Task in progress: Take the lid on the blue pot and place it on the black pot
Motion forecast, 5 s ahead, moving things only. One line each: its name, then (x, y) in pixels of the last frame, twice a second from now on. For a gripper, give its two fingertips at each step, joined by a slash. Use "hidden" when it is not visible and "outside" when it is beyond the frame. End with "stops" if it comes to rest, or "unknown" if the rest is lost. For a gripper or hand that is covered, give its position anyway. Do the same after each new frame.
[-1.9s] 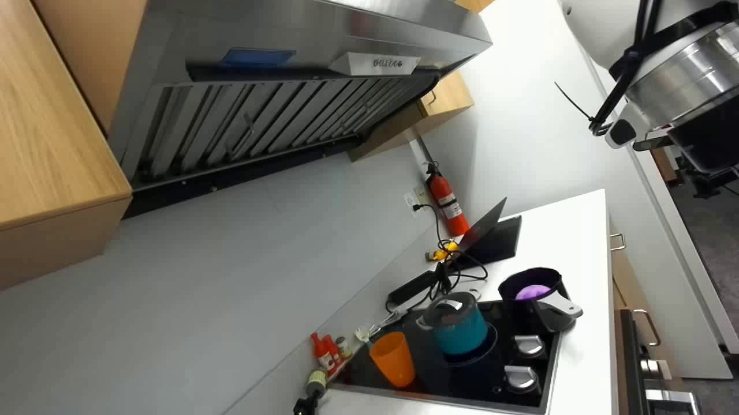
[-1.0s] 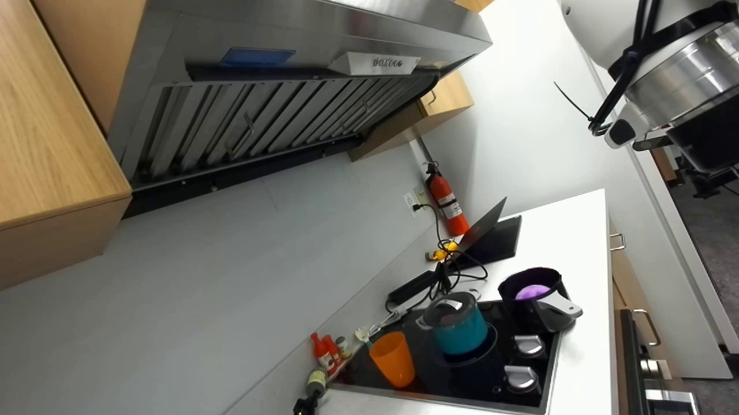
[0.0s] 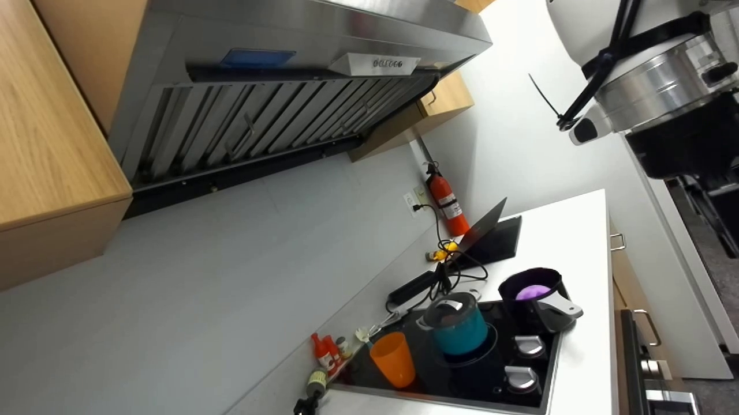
gripper: outside (643, 239)/(659, 277) (611, 227)/(619, 264) (612, 227)/(620, 264) (589, 223)/(593, 258) (533, 222)/(529, 254) (499, 233)/(489, 264) (483, 247)/(470, 276) (471, 254)/(456, 282) (460, 263)/(446, 292) (454, 270)/(439, 298)

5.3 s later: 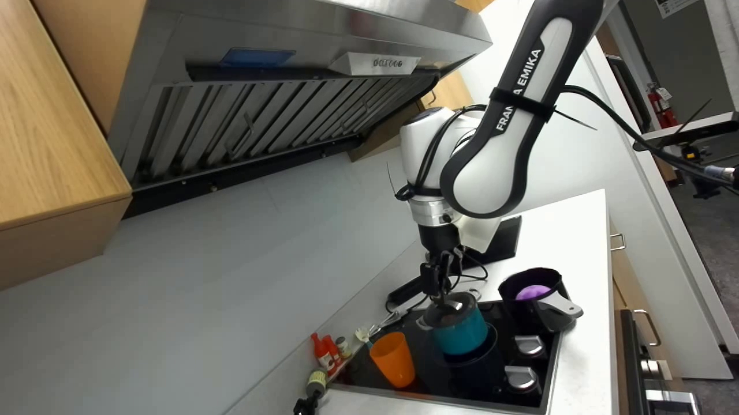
glass pot lid: (449, 310) (449, 310) (449, 310) (447, 308) (450, 302) (459, 294) (475, 283) (501, 270) (520, 267) (524, 272) (527, 277)
gripper: (457, 275)/(442, 303) (454, 277)/(439, 305) (457, 286)/(442, 315) (448, 298)/(440, 313) (445, 298)/(442, 303) (449, 289)/(446, 293) (474, 277)/(471, 281) (501, 260)/(497, 264) (520, 259)/(516, 263) (521, 263)/(517, 267) (527, 263)/(515, 274)

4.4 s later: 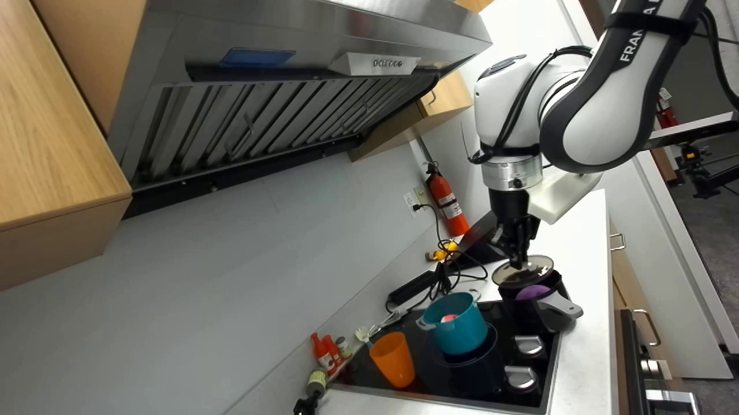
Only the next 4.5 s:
gripper: (521, 263)/(517, 267) (525, 264)/(517, 272) (533, 256)/(510, 278) (529, 252)/(503, 277) (508, 246)/(487, 276) (508, 243)/(490, 278) (528, 232)/(508, 270) (546, 226)/(525, 266) stops

